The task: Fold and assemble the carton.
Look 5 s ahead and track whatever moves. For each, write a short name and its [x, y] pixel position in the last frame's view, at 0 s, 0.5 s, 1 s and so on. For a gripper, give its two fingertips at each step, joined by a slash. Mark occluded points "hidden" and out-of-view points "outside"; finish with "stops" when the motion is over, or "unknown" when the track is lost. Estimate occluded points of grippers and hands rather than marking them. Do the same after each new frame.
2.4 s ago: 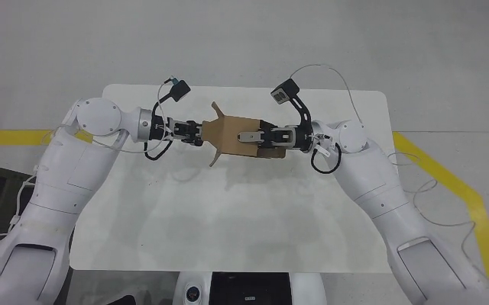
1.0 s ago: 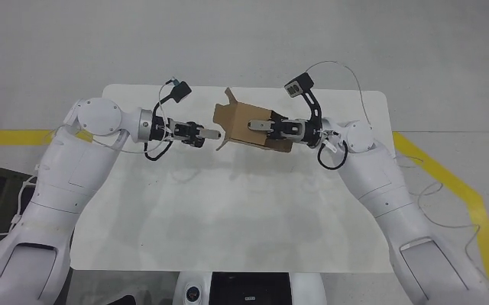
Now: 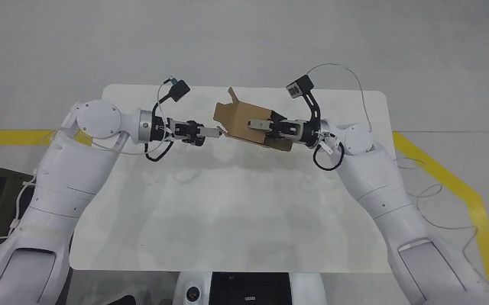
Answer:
brown cardboard carton: [251, 124] [244, 133] [244, 132] [247, 135] [250, 137] [241, 148] [240, 143] [241, 138] [245, 134] [249, 133] [250, 133]
robot's left gripper: [204, 137]/[220, 133] [209, 144]/[225, 142] [209, 145]/[225, 144] [209, 145]/[226, 145] [196, 129]/[212, 122] [196, 130]/[212, 122] [203, 137]/[219, 134] [204, 137]/[221, 135] [204, 137]/[220, 135] [195, 124]/[208, 119] [200, 129]/[219, 133]
robot's right gripper: [249, 123]/[248, 123] [240, 133]/[240, 133] [241, 132]/[240, 132] [241, 131]/[241, 131] [246, 137]/[246, 137] [237, 146]/[237, 146] [240, 137]/[240, 137] [236, 139]/[236, 139] [235, 139]/[235, 139] [251, 128]/[251, 128] [244, 134]/[244, 134]

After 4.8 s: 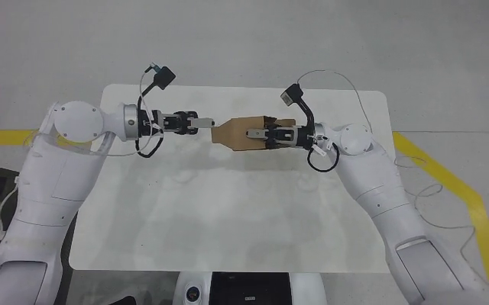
brown cardboard carton: [251, 133] [249, 132] [251, 131] [249, 132] [245, 134] stops
robot's left gripper: [197, 123]/[212, 123] [195, 128]/[218, 130] [192, 129]/[215, 129] [197, 130]/[219, 132] [200, 132]/[221, 135] [204, 131]/[223, 135] [207, 133]/[224, 137] [208, 134]/[219, 135] [211, 132]/[223, 133] stops
robot's right gripper: [247, 133]/[247, 133] [245, 133]/[245, 133] [245, 132]/[245, 132] [244, 132]/[244, 132] [241, 133]/[241, 133] stops

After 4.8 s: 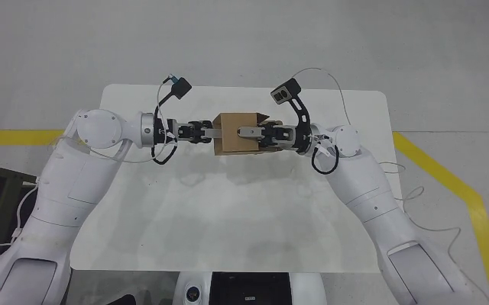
brown cardboard carton: [241, 134] [242, 135] [243, 134] [243, 134] [250, 138] [254, 148] [256, 152] stops
robot's left gripper: [212, 132]/[224, 133] [212, 133]/[225, 134] [206, 131]/[219, 130] [212, 134]/[227, 135] [201, 127]/[216, 128] [191, 121]/[208, 134] [191, 127]/[209, 143] [186, 122]/[204, 148] [205, 131]/[215, 177] [215, 130]/[222, 178] [211, 131]/[218, 178]
robot's right gripper: [238, 132]/[238, 132] [238, 132]/[238, 132] [242, 130]/[241, 130] [237, 133]/[237, 133] [243, 136]/[243, 136] [243, 145]/[243, 145] [246, 144]/[250, 152] [265, 147]/[264, 156] [282, 150]/[273, 154] stops

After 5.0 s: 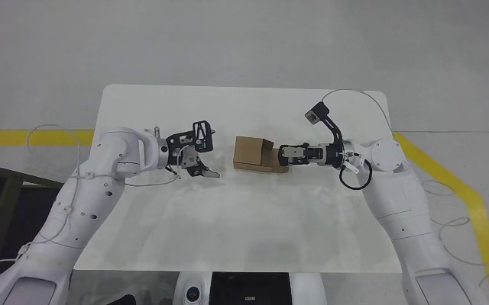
brown cardboard carton: [258, 155] [258, 155] [258, 154] [259, 155] [258, 156] [257, 160] [257, 161] [257, 163] [257, 165] stops
robot's left gripper: [211, 131]/[218, 178] [227, 130]/[227, 175] [236, 123]/[237, 168] [243, 126]/[243, 169] [246, 130]/[244, 174] [249, 135]/[245, 178] stops
robot's right gripper: [284, 152]/[276, 156] [284, 152]/[276, 156] [278, 162]/[274, 168] [272, 162]/[268, 174] [268, 155]/[262, 166] [263, 155]/[256, 166] [279, 153]/[271, 164] [278, 146]/[273, 156] [269, 157]/[266, 168] [269, 157]/[266, 168] [268, 160]/[266, 173]

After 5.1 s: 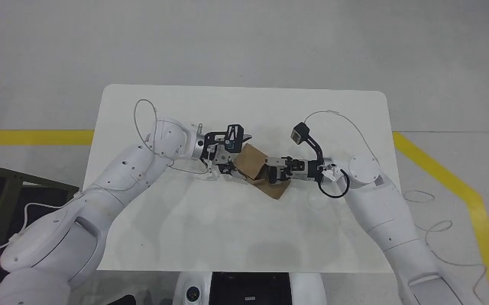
robot's right gripper: [268, 160]/[266, 174] [268, 167]/[266, 180] [268, 160]/[262, 171] [265, 156]/[260, 168] [261, 153]/[256, 166] [260, 152]/[256, 164] [282, 149]/[278, 162] [294, 160]/[294, 174] [289, 161]/[287, 177] [288, 154]/[281, 171] [287, 150]/[274, 167]

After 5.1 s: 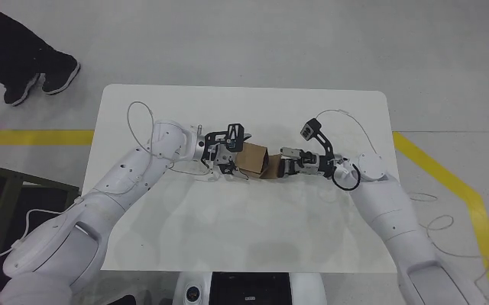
robot's right gripper: [283, 150]/[273, 168] [276, 151]/[267, 168] [271, 155]/[265, 168] [267, 162]/[267, 168] [267, 164]/[267, 168] [268, 165]/[269, 166] [268, 164]/[269, 165] [263, 162]/[264, 165] [268, 161]/[269, 163] [270, 164]/[270, 164] [265, 163]/[265, 164]

